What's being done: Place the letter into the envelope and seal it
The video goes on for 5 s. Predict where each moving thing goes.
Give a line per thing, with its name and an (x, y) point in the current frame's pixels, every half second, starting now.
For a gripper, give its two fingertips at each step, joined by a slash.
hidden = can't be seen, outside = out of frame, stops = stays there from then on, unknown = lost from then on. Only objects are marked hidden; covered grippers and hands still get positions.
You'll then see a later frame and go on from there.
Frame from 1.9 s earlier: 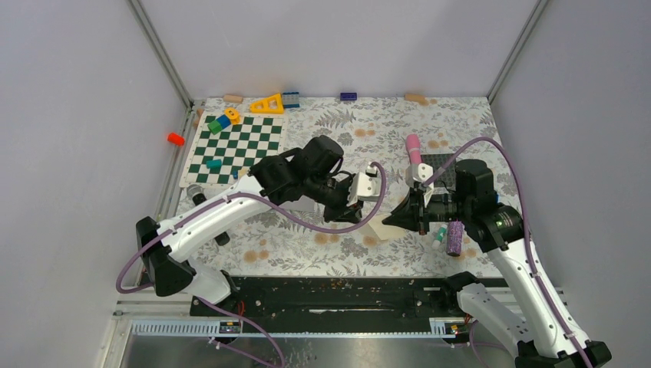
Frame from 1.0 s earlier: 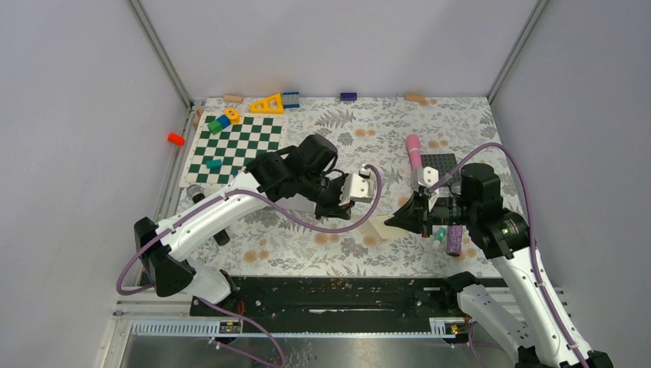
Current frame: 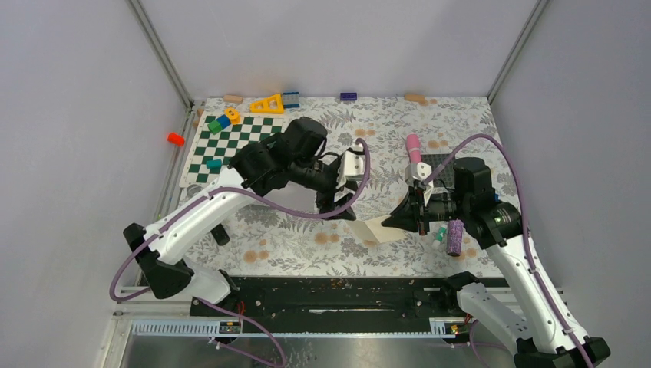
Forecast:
cream folded letter: (378, 230) (383, 228) (384, 226) (383, 221) (381, 215) (380, 213) stops
robot's left gripper: (358, 191)/(356, 218) (370, 209)/(368, 227) (372, 224)/(372, 225) (372, 222)/(372, 222) (365, 215)/(365, 215) (366, 214)/(366, 215) (369, 205)/(369, 214) (375, 193)/(376, 205) (380, 193)/(380, 194) (381, 190)/(381, 195) (381, 182)/(382, 204)
robot's right gripper: (382, 222)/(382, 222) (382, 222)/(382, 222) (382, 220)/(382, 220) (382, 234)/(384, 204) (381, 228)/(382, 210) (381, 220)/(381, 220) stops

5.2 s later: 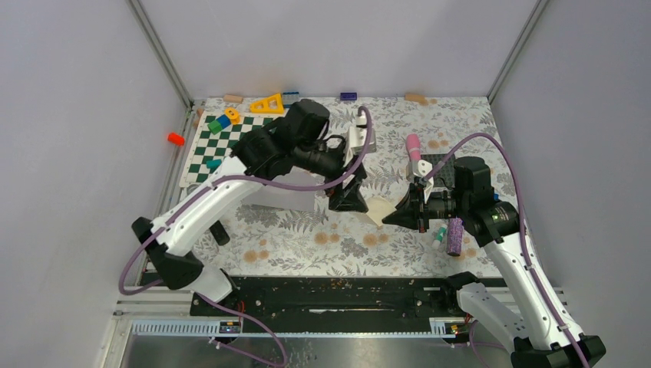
cream folded letter: (379, 210) (373, 212) (373, 212) (374, 208) (374, 204) (374, 201) (372, 203) (370, 208) (368, 212) stops
robot's left gripper: (368, 177)/(369, 209) (350, 202)/(347, 230) (354, 215)/(353, 220) (356, 221)/(356, 222) (359, 210)/(359, 211) (361, 209)/(361, 209) (364, 209)/(364, 209) (367, 210)/(367, 211) (366, 210)/(366, 211) (355, 184)/(359, 217) (361, 197)/(361, 221)
robot's right gripper: (382, 219)/(382, 219) (383, 222)/(383, 222) (382, 220)/(382, 220) (383, 227)/(388, 198) (394, 212)/(409, 180) (387, 221)/(398, 188) (376, 226)/(383, 195) (371, 227)/(377, 197) (373, 217)/(373, 214) (373, 222)/(373, 222) (372, 225)/(372, 225)

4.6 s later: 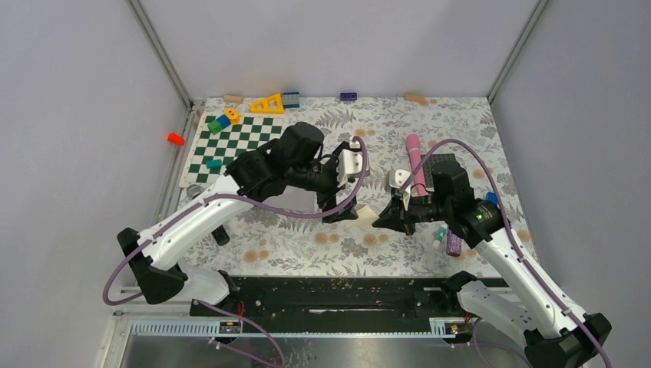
robot's left gripper: (355, 181)/(359, 216) (362, 205)/(362, 217) (363, 212)/(363, 213) (365, 209)/(365, 220) (376, 205)/(376, 215) (377, 211)/(377, 211) (373, 210)/(373, 210) (371, 208)/(372, 208) (371, 207)/(371, 207) (370, 206)/(370, 207) (378, 196)/(378, 225)
robot's right gripper: (372, 223)/(372, 223) (372, 225)/(372, 225) (371, 232)/(373, 209) (372, 212)/(372, 212) (373, 213)/(373, 213) (372, 226)/(376, 202) (374, 216)/(374, 216) (375, 222)/(376, 217) (376, 229)/(378, 212) (377, 219)/(377, 219) (377, 219)/(377, 219)

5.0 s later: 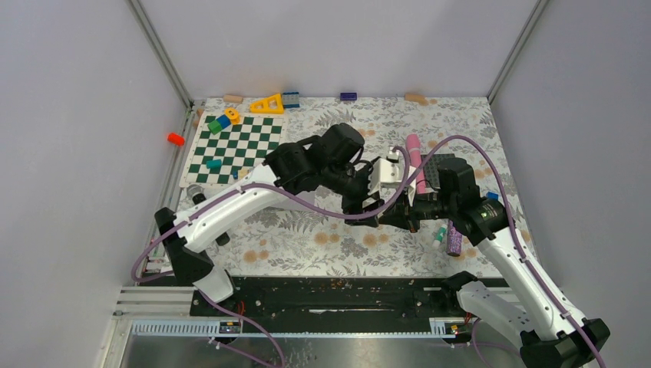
cream folded letter: (371, 215) (371, 214) (370, 214) (370, 214) (370, 210) (361, 210) (360, 235) (368, 233) (373, 232) hidden (356, 166)
robot's left gripper: (379, 199)/(378, 224) (378, 212)/(378, 216) (372, 206)/(372, 208) (366, 184)/(367, 219) (360, 202)/(360, 204) (352, 214)/(352, 215) (348, 229)/(347, 230) (360, 224)/(360, 224) (361, 222)/(361, 222) (357, 218)/(357, 218) (347, 185)/(347, 186)
robot's right gripper: (377, 219)/(377, 219) (377, 219)/(377, 219) (377, 219)/(377, 219) (378, 219)/(378, 219) (378, 218)/(378, 218) (383, 223)/(388, 190) (376, 212)/(372, 194) (366, 213)/(358, 211) (372, 225)/(361, 220) (378, 210)/(367, 203) (393, 189)/(383, 177)

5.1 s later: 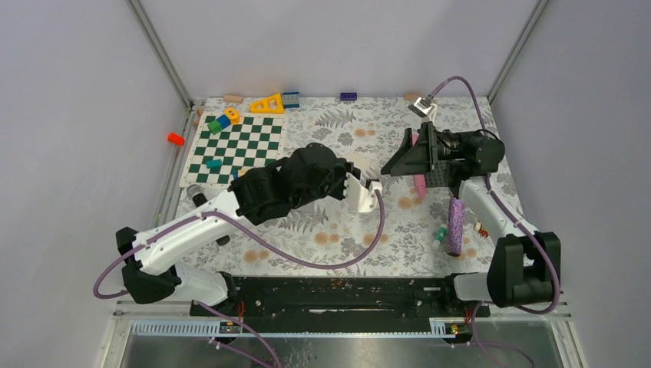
cream folded letter: (356, 166) (348, 168) (362, 228) (360, 239) (360, 240) (362, 245) (361, 206) (375, 165) (382, 154) (380, 165) (378, 162)
robot's left gripper: (345, 161)/(345, 162) (336, 165)/(336, 165) (354, 223)/(354, 223) (353, 235)/(353, 235) (353, 236)/(353, 236) (358, 238)/(355, 237) (334, 148)/(336, 178) (276, 128)/(294, 160) (319, 172)/(330, 199) (345, 170)/(346, 183) (354, 153)/(352, 164)
robot's right gripper: (390, 171)/(381, 170) (405, 134)/(406, 138) (386, 174)/(377, 167) (373, 216)/(363, 211) (370, 238)/(361, 233) (364, 240)/(364, 240) (362, 206)/(362, 206) (375, 150)/(375, 150) (388, 161)/(388, 161) (386, 166)/(386, 166) (385, 161)/(385, 161)

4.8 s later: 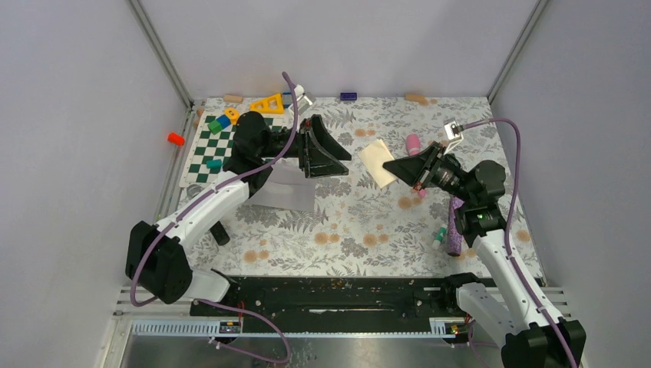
cream folded letter: (378, 163) (378, 161) (378, 162) (377, 164) (377, 164) (377, 166) (374, 183) (371, 194) (370, 198) (370, 202) (374, 197)
robot's left gripper: (352, 156)/(349, 169) (353, 152)/(355, 161) (362, 160)/(363, 168) (365, 161)/(365, 165) (366, 160)/(366, 163) (366, 160)/(366, 160) (360, 178)/(360, 178) (360, 187)/(360, 188) (360, 188)/(360, 189) (359, 191)/(360, 195) (298, 149)/(314, 169)
robot's right gripper: (384, 162)/(384, 162) (385, 160)/(385, 160) (384, 160)/(384, 160) (383, 163)/(383, 163) (382, 163)/(382, 163) (381, 168)/(383, 164) (375, 181)/(377, 172) (373, 194)/(374, 185) (370, 204)/(371, 199) (370, 202)/(370, 202) (377, 196)/(377, 196)

